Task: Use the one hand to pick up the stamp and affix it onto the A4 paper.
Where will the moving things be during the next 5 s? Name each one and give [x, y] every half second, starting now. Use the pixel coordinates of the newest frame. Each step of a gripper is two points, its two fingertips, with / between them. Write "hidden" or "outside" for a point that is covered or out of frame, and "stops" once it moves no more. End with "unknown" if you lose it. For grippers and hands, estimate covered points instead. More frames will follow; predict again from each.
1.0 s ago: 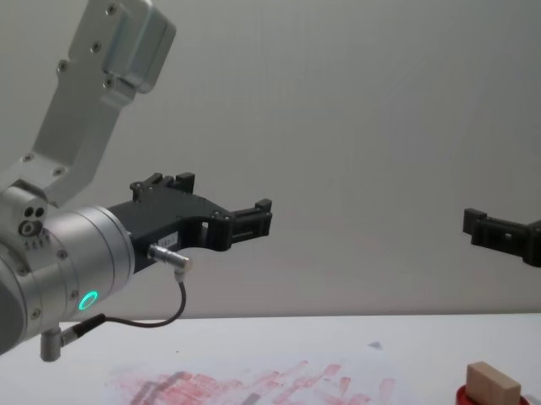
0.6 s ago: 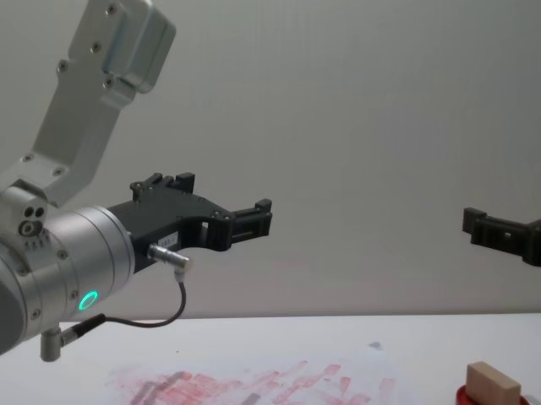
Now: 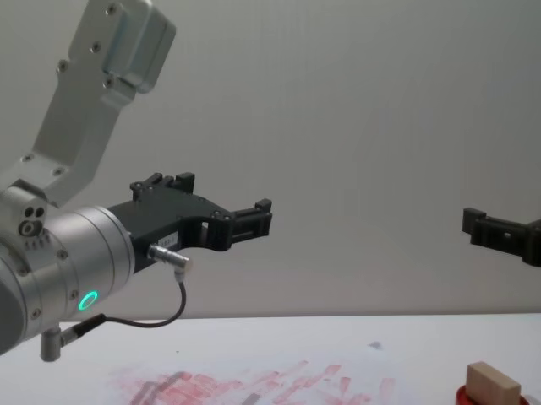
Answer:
wooden block stamp: [493, 389] [493, 389] [493, 389] [493, 389] [493, 389] [493, 389] [493, 389] [484, 389] [467, 381] [428, 346] [387, 369]
round red ink pad: [492, 402] [492, 402] [492, 402] [492, 402] [492, 402] [492, 402] [492, 402] [487, 403] [478, 403] [478, 403] hidden
robot's right gripper: [460, 224]/[535, 211] [468, 230]/outside [503, 272]/outside [504, 324]/outside [474, 365]/outside [447, 389]/[511, 367] [436, 399]/[492, 379] [447, 398]/[475, 388] [451, 389]/[465, 383] [402, 340]/[415, 333] [338, 352]/[350, 345]

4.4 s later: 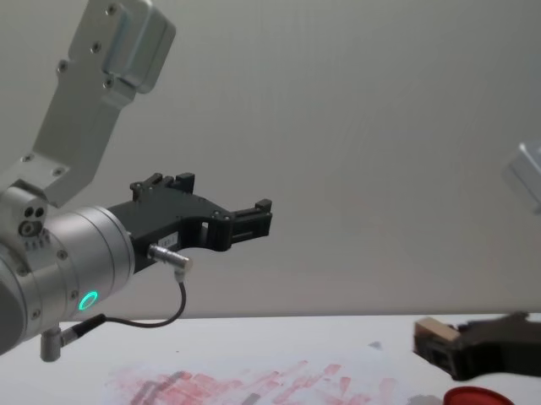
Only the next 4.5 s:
wooden block stamp: [436, 342] [395, 364] [353, 387] [322, 398] [328, 363] [349, 327] [425, 300] [511, 334] [506, 356] [482, 371]
white paper with red marks: [260, 388] [258, 390] [255, 392] [253, 393] [251, 386] [250, 381] [248, 385] stops
robot's right gripper: [416, 348]/[429, 342] [350, 343]/[361, 336] [313, 403]/[324, 395] outside outside [323, 327]/[335, 319] [406, 299]/[419, 294] [487, 343]/[501, 339] [484, 366]/[497, 362] [461, 380]/[473, 375]

